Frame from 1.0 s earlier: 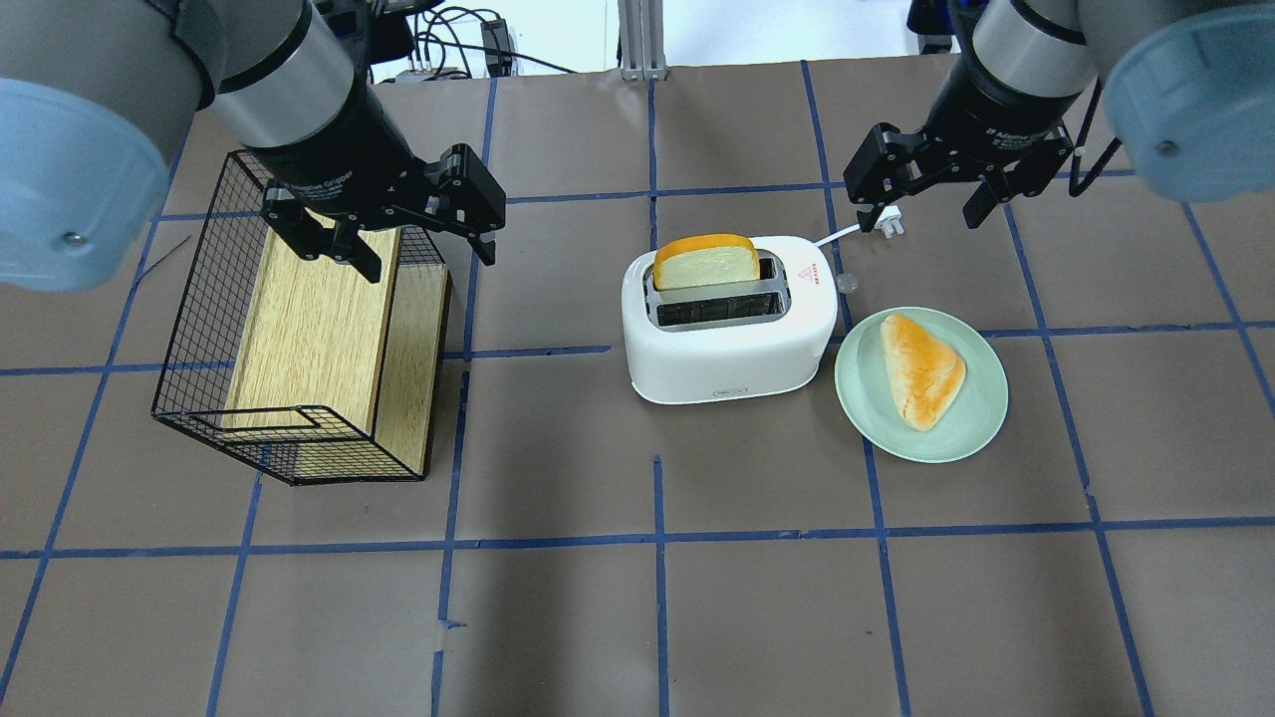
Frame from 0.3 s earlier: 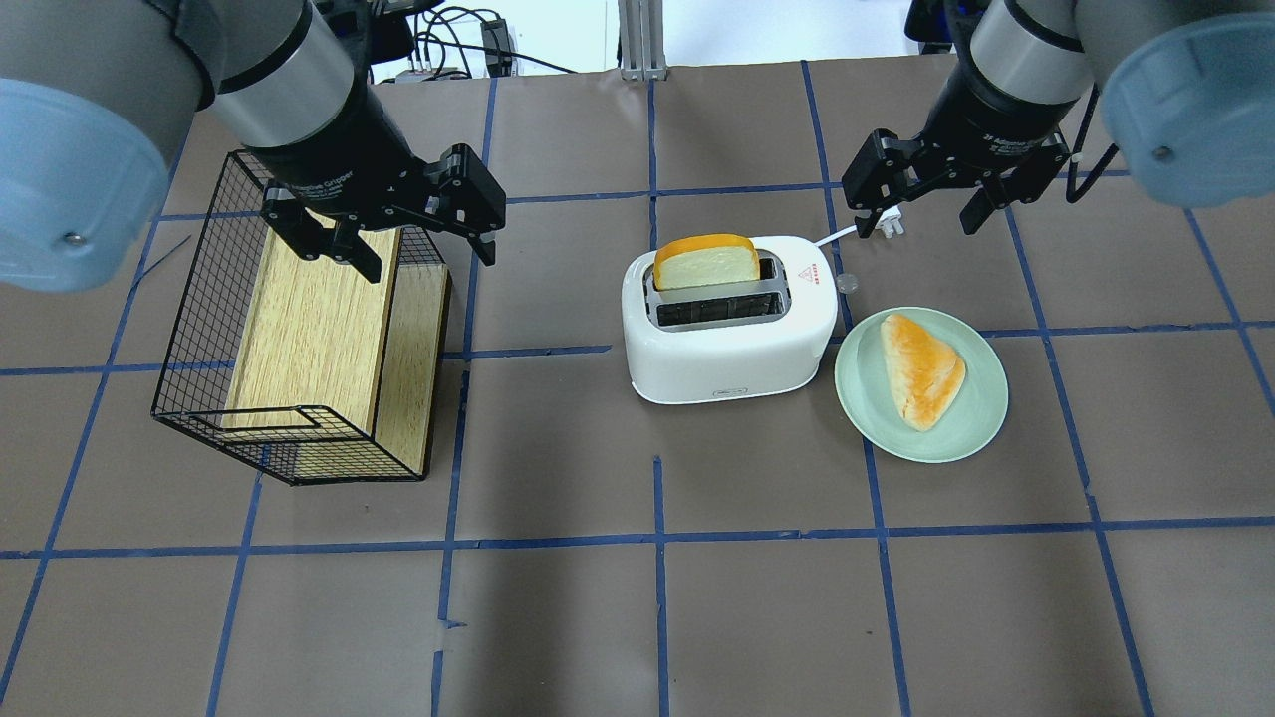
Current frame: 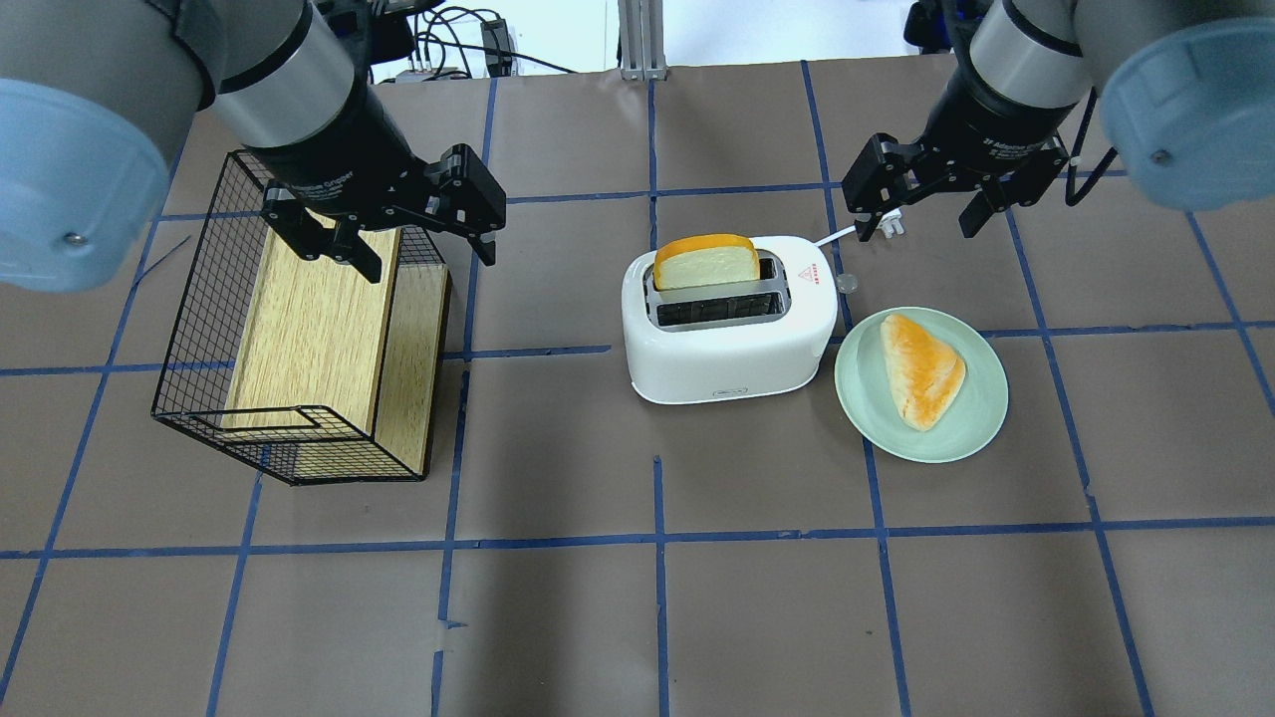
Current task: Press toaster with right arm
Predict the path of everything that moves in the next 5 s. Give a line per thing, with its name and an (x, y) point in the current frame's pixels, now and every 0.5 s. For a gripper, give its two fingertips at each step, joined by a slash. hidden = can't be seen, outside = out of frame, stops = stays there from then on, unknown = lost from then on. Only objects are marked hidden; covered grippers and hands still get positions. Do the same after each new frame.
right gripper: (865, 237)/(968, 233) (869, 242)/(951, 236) (880, 250)/(914, 248) (878, 253)/(890, 254) (868, 257)/(880, 263) (862, 261)/(874, 269) (858, 265)/(870, 273) (854, 269)/(866, 277) (851, 276)/(863, 284) (848, 284)/(860, 292) (843, 292)/(855, 298)

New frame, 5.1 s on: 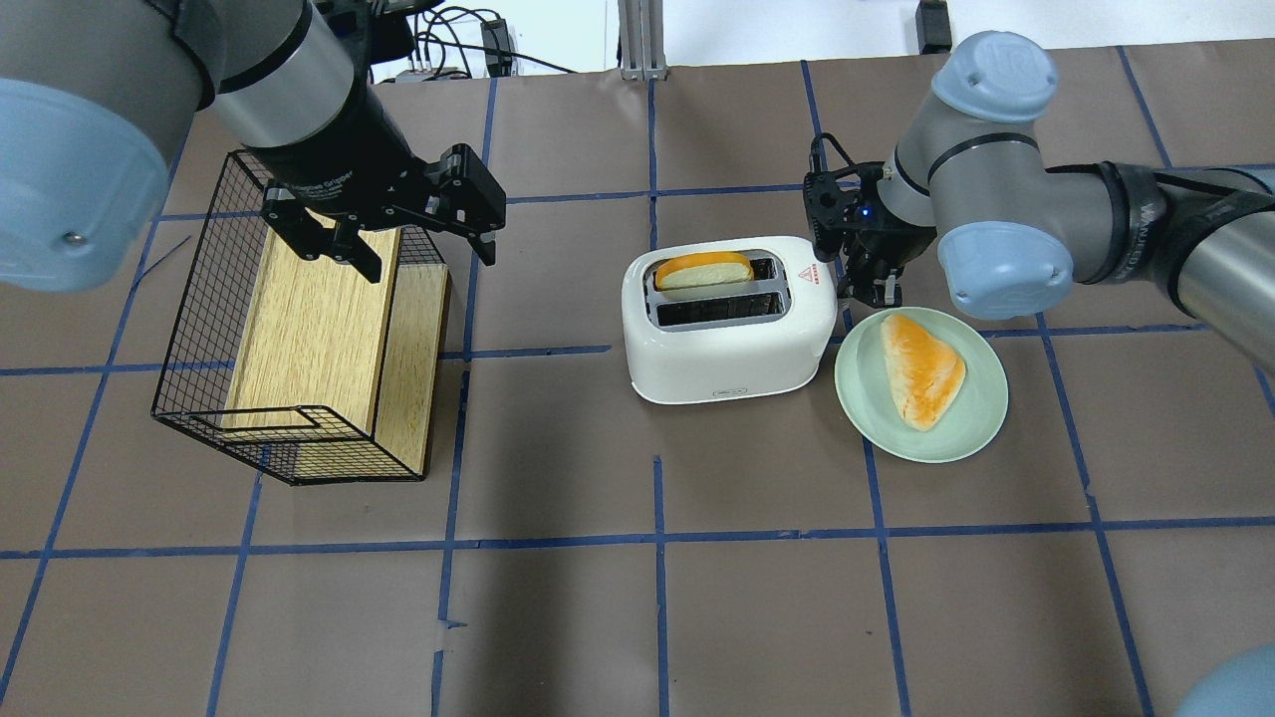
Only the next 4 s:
right gripper: (843, 293)/(855, 299) (841, 298)/(853, 304) (841, 296)/(853, 302) (851, 275)/(864, 282) (868, 288)/(887, 289) (878, 282)/(928, 276) (888, 276)/(969, 264) (897, 265)/(1005, 247) (901, 226)/(1012, 210)

